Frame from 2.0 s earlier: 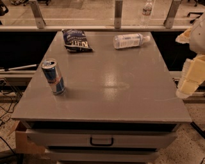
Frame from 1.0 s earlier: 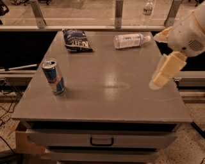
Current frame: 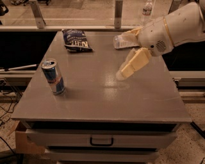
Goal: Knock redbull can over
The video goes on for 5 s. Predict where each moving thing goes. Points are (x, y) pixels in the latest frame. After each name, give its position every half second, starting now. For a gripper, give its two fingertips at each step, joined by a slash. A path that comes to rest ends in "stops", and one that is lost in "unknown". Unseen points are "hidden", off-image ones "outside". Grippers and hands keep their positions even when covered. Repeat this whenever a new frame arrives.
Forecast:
blue and silver Red Bull can: (54, 77) (54, 77) (54, 77) (54, 77) (54, 77) (54, 77) (54, 77) (54, 77) (54, 77) (55, 77) (60, 71)
robot gripper: (119, 77)/(122, 35) (110, 77)/(113, 34) (89, 75)/(91, 34) (73, 80)/(73, 39) (62, 85)/(62, 46) (58, 90)/(59, 51) (53, 93)/(56, 53) (50, 93)/(53, 57) (45, 88)/(49, 63) (46, 84)/(51, 67) (52, 76)/(56, 62)

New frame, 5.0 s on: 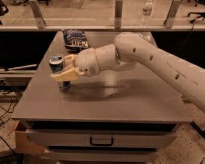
blue and silver Red Bull can: (60, 71) (67, 61) (72, 59) (76, 61) (79, 66) (80, 71) (78, 74) (75, 76) (72, 80) (70, 83) (70, 86)
robot gripper: (52, 76)/(56, 62) (59, 65)/(63, 52) (64, 66)/(68, 52) (71, 69)/(72, 56) (76, 75)/(76, 61) (78, 80)/(79, 67) (78, 84)/(78, 70) (75, 87)/(75, 73) (72, 91)/(72, 77) (69, 95)/(69, 79) (70, 100)/(68, 73)

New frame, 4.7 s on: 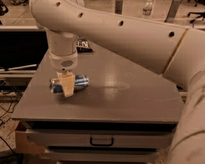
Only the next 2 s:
blue and silver Red Bull can: (69, 84) (71, 88) stops
robot gripper: (69, 96)/(69, 78) (71, 102)/(68, 70) (73, 103)/(70, 66) (77, 102)/(74, 65) (87, 98)/(85, 62)

